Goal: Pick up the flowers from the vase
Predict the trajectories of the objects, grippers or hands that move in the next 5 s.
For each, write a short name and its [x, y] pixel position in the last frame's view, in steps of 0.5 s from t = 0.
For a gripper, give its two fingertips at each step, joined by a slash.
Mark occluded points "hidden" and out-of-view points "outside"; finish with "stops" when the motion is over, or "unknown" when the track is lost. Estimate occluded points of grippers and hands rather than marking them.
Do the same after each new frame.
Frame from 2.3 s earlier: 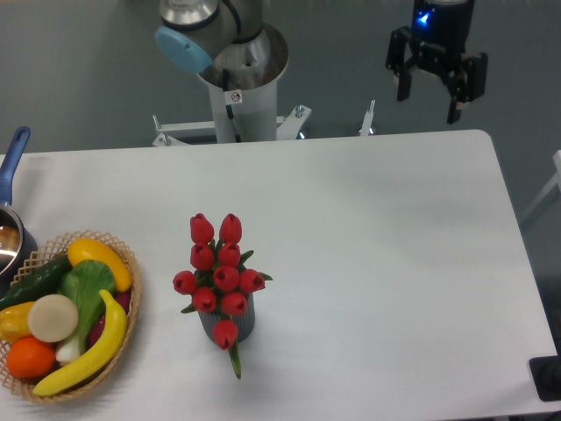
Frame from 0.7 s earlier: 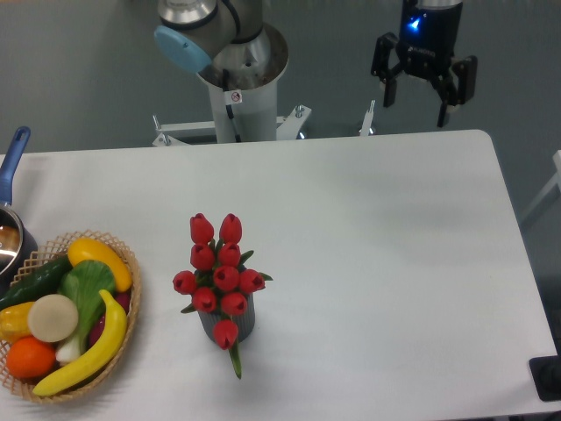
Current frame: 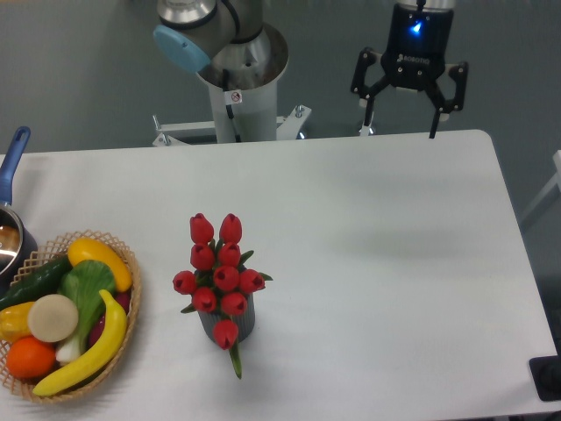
gripper: [429, 135]/[370, 124] [410, 155]/[350, 143] [389, 188]/[330, 172] [381, 203]/[323, 184] [326, 245]/[279, 215] [298, 263]/[255, 227] [289, 275]/[249, 237] [270, 284]/[233, 244] [255, 288]/[219, 247] [244, 300]/[210, 256] [241, 305]/[207, 261]

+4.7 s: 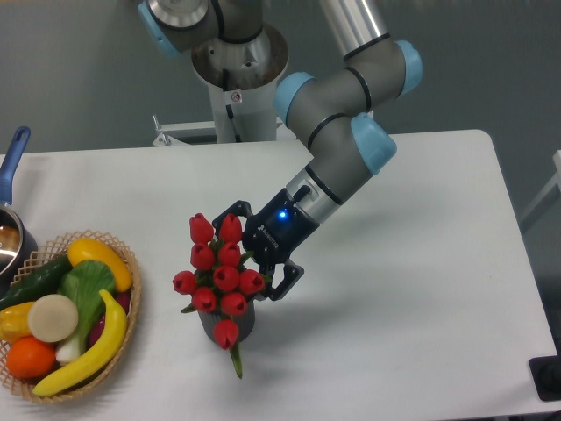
red tulip bouquet: [220, 281] [220, 281] [220, 281] [214, 280] [209, 279] [209, 276] [206, 271] [213, 258] [220, 246] [225, 230] [234, 208]
gripper: [241, 303]/[208, 259] [237, 307]/[205, 263] [234, 307]/[202, 262] [221, 305]/[197, 270] [217, 301]/[199, 274] [219, 299]/[201, 274] [210, 294]/[194, 272] [222, 284]/[205, 262] [229, 275]/[209, 253] [225, 262]/[202, 239] [229, 249]/[203, 225]

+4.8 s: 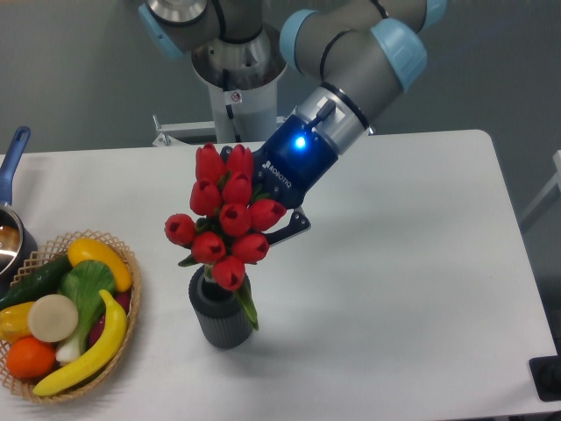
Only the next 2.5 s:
red tulip bouquet: [226, 220] [245, 193] [308, 179] [359, 178] [411, 177] [462, 176]
gripper: [226, 256]/[202, 232] [243, 236]/[215, 212] [305, 225]/[273, 206] [420, 206]/[385, 195] [477, 196]/[443, 189] [465, 205]/[434, 198]

